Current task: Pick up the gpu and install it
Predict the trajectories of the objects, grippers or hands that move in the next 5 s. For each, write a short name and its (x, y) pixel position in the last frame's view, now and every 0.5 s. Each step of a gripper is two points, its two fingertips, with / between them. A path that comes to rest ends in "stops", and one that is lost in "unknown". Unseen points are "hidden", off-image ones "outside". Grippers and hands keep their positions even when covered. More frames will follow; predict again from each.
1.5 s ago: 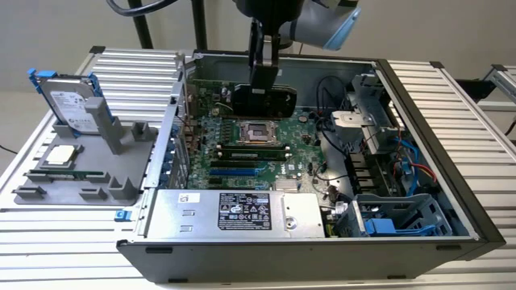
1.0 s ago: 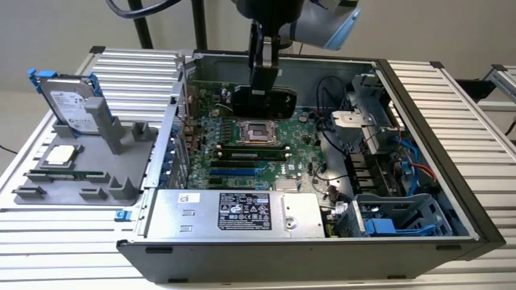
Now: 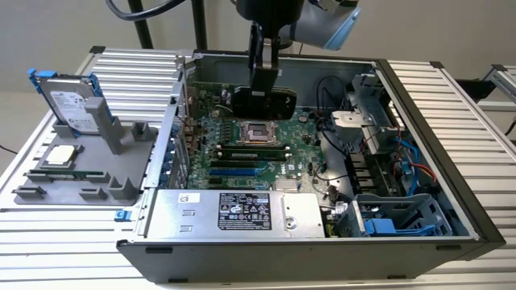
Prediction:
graphics card: (238, 102) (238, 104) (238, 105) (238, 106) (238, 106) (238, 107) (237, 107) (237, 107) (237, 108) (237, 110) (237, 114)
robot gripper: (259, 93)/(259, 89) (258, 94)/(258, 90) (258, 95)/(258, 91) (258, 96)/(258, 92) (258, 97)/(258, 93) (258, 98)/(258, 94) (258, 98)/(258, 94) (258, 99)/(258, 95) (258, 100)/(258, 96) (258, 101)/(258, 97) (257, 106)/(257, 101)

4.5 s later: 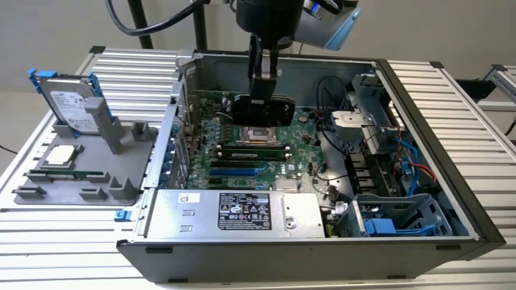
graphics card: (237, 110) (237, 114) (237, 117) (237, 118) (237, 119) (237, 121) (236, 125) (236, 127) (236, 129) stops
robot gripper: (258, 101)/(258, 97) (257, 106)/(257, 101) (257, 109)/(257, 105) (257, 110)/(257, 106) (257, 112)/(257, 108) (257, 114)/(257, 110) (257, 118)/(257, 114) (256, 121)/(256, 117) (256, 124)/(256, 120) stops

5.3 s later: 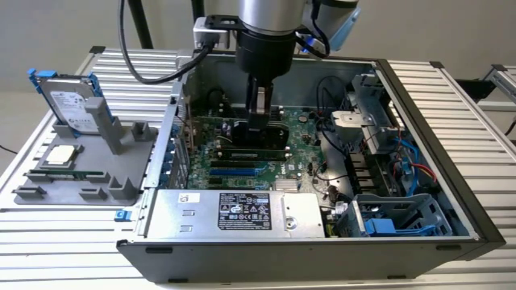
graphics card: (236, 135) (236, 137) (235, 138) (235, 139) (235, 140) (235, 141) (235, 142) stops
robot gripper: (255, 130)/(255, 126) (255, 132)/(255, 128) (254, 134)/(254, 129) (254, 135)/(254, 130) (254, 136)/(254, 132) (254, 137)/(254, 133) (254, 138)/(254, 134) (254, 139)/(254, 135) stops

